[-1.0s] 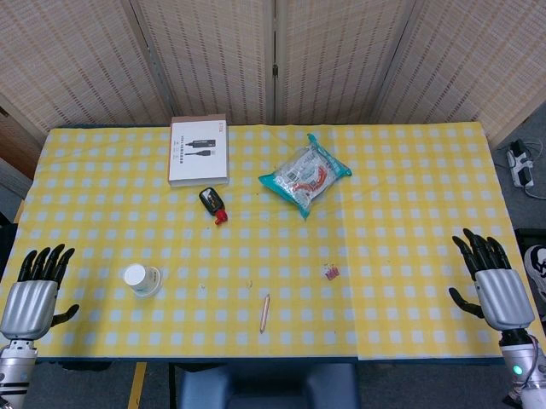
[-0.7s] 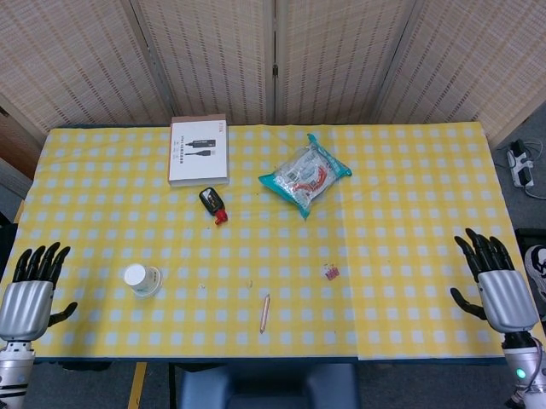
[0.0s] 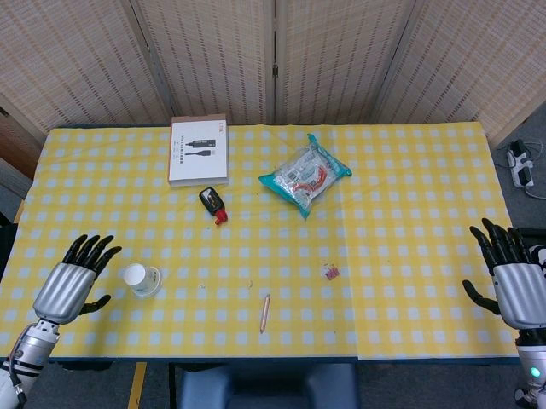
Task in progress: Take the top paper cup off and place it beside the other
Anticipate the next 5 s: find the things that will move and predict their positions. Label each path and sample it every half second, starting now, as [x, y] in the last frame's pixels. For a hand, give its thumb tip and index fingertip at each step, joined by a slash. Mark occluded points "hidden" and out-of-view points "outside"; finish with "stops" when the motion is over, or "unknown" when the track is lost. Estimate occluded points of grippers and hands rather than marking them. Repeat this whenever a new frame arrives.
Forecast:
white paper cup: [142, 279] [142, 279] [142, 279] [142, 279] [142, 279] [142, 278] [140, 273] [136, 268] [133, 267] [141, 270] [149, 265]
white paper cup: [143, 281] [143, 281] [143, 281] [143, 281] [143, 281] [145, 280] [143, 275] [138, 270] [135, 269] [147, 275] [158, 272]
left robot hand: [110, 297]/[120, 248] [133, 298]/[154, 257] [136, 292]/[155, 259] [134, 291]/[151, 261] [132, 288]/[147, 262] [132, 284]/[146, 262] [129, 280]/[143, 258] [125, 277]/[138, 255] [122, 274]/[135, 252] [130, 278]/[142, 255] [136, 273]/[146, 249]

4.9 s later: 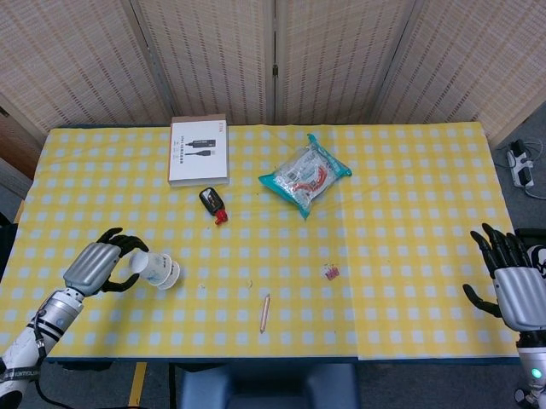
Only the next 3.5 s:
white paper cup: [151, 267] [139, 258] [156, 259] [180, 263] [184, 265] [185, 270] stops
left robot hand: [138, 274]/[148, 251] [127, 268]/[136, 244] [143, 268]/[154, 245] [167, 271]/[180, 249] [174, 272]/[188, 251] [175, 276]/[190, 254] [166, 269]/[186, 228] [89, 266]/[84, 221]

